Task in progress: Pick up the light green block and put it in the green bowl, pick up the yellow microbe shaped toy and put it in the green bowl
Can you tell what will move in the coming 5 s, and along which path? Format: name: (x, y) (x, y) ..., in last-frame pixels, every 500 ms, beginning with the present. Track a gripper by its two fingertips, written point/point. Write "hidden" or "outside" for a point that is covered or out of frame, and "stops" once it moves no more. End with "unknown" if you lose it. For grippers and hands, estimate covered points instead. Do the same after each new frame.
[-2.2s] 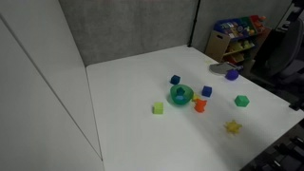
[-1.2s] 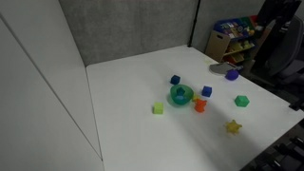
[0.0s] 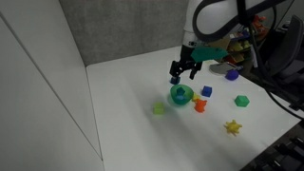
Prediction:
light green block: (158, 108) (158, 108) (158, 108) (158, 108) (158, 108) (158, 108) (158, 108) (158, 109) (159, 104) (160, 95) (169, 93)
gripper: (191, 79)/(176, 83) (187, 82)/(172, 86) (187, 95)/(172, 99) (177, 102)/(162, 104) (171, 104)/(157, 107) (170, 103)/(156, 106) (168, 104)/(154, 107) (164, 106)/(153, 108) (161, 106)/(153, 107) (164, 94)/(156, 95) (176, 82)/(169, 83)

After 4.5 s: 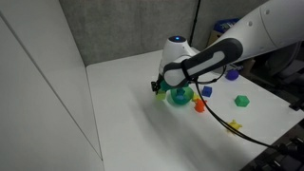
light green block: (161, 94) (170, 93) (179, 93) (186, 92) stops
yellow microbe toy: (233, 127) (233, 127) (233, 127) (233, 127) (233, 127) (233, 127) (233, 127) (233, 127) (233, 128) (228, 123) (218, 109)
gripper: (164, 93)/(157, 94) (177, 82)/(170, 82) (191, 82)/(179, 83) (200, 88)/(187, 89) (214, 97)/(200, 99) (230, 108)/(217, 113) (237, 115)/(224, 120) (240, 122)/(229, 129) (242, 128)/(234, 132) (237, 127)/(235, 128) (227, 114)/(225, 115)

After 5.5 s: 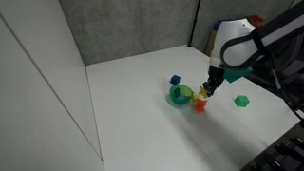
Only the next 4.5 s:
yellow microbe toy: (204, 92) (193, 91) (181, 90) (180, 93) (181, 96) (179, 96) (176, 95) stops
gripper: (211, 95)/(210, 96) (194, 84)/(192, 85) (186, 91)/(184, 91) (184, 98)/(183, 98) (188, 101)/(187, 102) (190, 95)/(183, 99) (192, 83)/(181, 88) (204, 78)/(192, 83) (228, 72)/(214, 77) (256, 57)/(241, 61)

